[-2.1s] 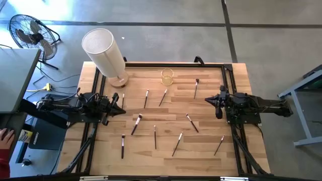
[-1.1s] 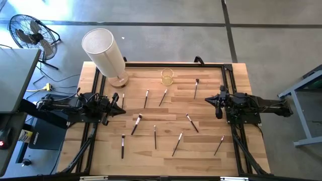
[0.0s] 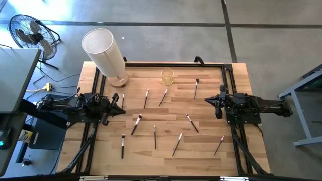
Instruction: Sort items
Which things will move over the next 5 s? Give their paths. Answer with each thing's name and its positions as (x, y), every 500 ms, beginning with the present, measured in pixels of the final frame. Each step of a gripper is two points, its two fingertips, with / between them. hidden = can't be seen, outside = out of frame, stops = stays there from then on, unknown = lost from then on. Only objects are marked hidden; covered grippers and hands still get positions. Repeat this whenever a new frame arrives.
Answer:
thick makeup brush: (137, 124) (137, 124) (137, 124) (137, 124) (137, 124) (137, 124) (136, 124) (139, 125) (152, 120) (171, 101) (179, 76)
robot's left gripper: (126, 113)/(126, 113) (126, 113)/(126, 113) (126, 109)/(126, 109) (137, 104)/(137, 104) (137, 107)/(138, 108) (140, 113)/(143, 116) (138, 114)/(141, 116) (142, 113)/(142, 113) (157, 112)/(157, 112) (182, 92)/(182, 92) (181, 64)/(181, 64)

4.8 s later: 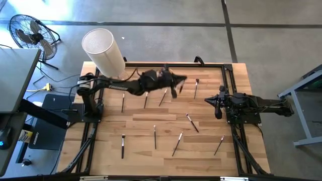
thick makeup brush: (183, 84) (173, 64) (171, 67) (170, 65) (168, 67) (168, 67) (168, 67) (168, 72) (168, 77) hidden (168, 78)
robot's left gripper: (186, 75)/(186, 75) (174, 55)/(174, 55) (175, 56)/(175, 56) (172, 54)/(173, 54) (171, 57)/(171, 57) (171, 57)/(171, 57) (171, 57)/(171, 57) (170, 56)/(172, 59) (172, 53)/(176, 57) (189, 71)/(191, 77) (182, 100)/(185, 104)

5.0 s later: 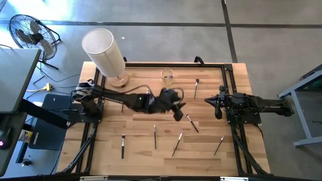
robot's left gripper: (182, 100)/(185, 104) (169, 127)/(169, 127) (162, 135)/(162, 135) (150, 127)/(150, 127) (139, 120)/(139, 120) (138, 122)/(138, 122) (139, 119)/(139, 119) stops
robot's right gripper: (205, 101)/(205, 100) (205, 99)/(205, 99) (204, 97)/(205, 97) (193, 94)/(193, 94) (193, 88)/(193, 88) (196, 81)/(200, 81) (197, 82)/(201, 81) (195, 82)/(198, 81) (196, 82)/(198, 82) (196, 85)/(196, 85) (196, 82)/(196, 82)

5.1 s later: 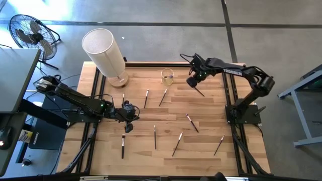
fan-tipped makeup brush: (197, 89) (197, 89) (197, 89) (195, 84) (187, 74) (166, 67) (166, 72) (166, 76) stops
robot's left gripper: (139, 118)/(139, 118) (140, 118)/(140, 118) (140, 118)/(140, 118) (140, 117)/(140, 117) (140, 117)/(140, 117) (140, 117)/(140, 117) (140, 117)/(140, 117) (140, 117)/(140, 117) (140, 117)/(140, 117) (141, 112)/(143, 117) (146, 102)/(150, 107)
robot's right gripper: (195, 80)/(195, 80) (188, 82)/(189, 80) (188, 86)/(190, 83) (191, 86)/(191, 86) (179, 64)/(179, 63) (161, 61)/(161, 61) (162, 66)/(162, 65) (164, 64)/(166, 61) (176, 76)/(177, 76) (192, 102)/(192, 102) (203, 115)/(203, 115)

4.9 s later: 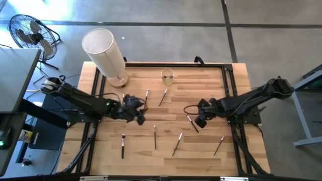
slim makeup brush: (146, 99) (146, 99) (146, 99) (146, 99) (146, 99) (147, 100) (155, 101) (167, 97) (168, 87) (169, 77) (168, 72)
robot's left gripper: (145, 103)/(148, 108) (146, 97)/(151, 99) (146, 90)/(151, 92) (147, 86)/(151, 88) (147, 89)/(152, 91) (149, 92)/(149, 92) (157, 96)/(157, 96) (185, 80)/(185, 80) (184, 66)/(184, 66) (170, 60)/(170, 60) (171, 62)/(171, 62)
robot's right gripper: (200, 114)/(200, 114) (207, 115)/(207, 115) (206, 115)/(206, 115) (205, 113)/(205, 113) stops

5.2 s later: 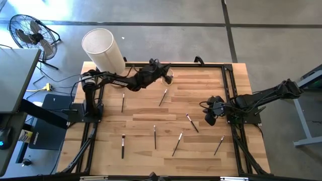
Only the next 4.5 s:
robot's left gripper: (171, 63)/(171, 64) (171, 66)/(171, 66) (171, 67)/(173, 69) (177, 66)/(180, 70) (184, 94)/(185, 95) (175, 111)/(175, 111) (157, 121)/(157, 121) (154, 126)/(154, 126) (154, 123)/(154, 123) (154, 123)/(154, 123)
robot's right gripper: (203, 112)/(203, 112) (203, 112)/(203, 112) (203, 112)/(203, 112) (203, 111)/(203, 111) (203, 111)/(203, 111) (203, 116)/(203, 116) (199, 123)/(199, 123) (215, 136)/(216, 136) (224, 132)/(227, 132) (222, 136)/(226, 136)

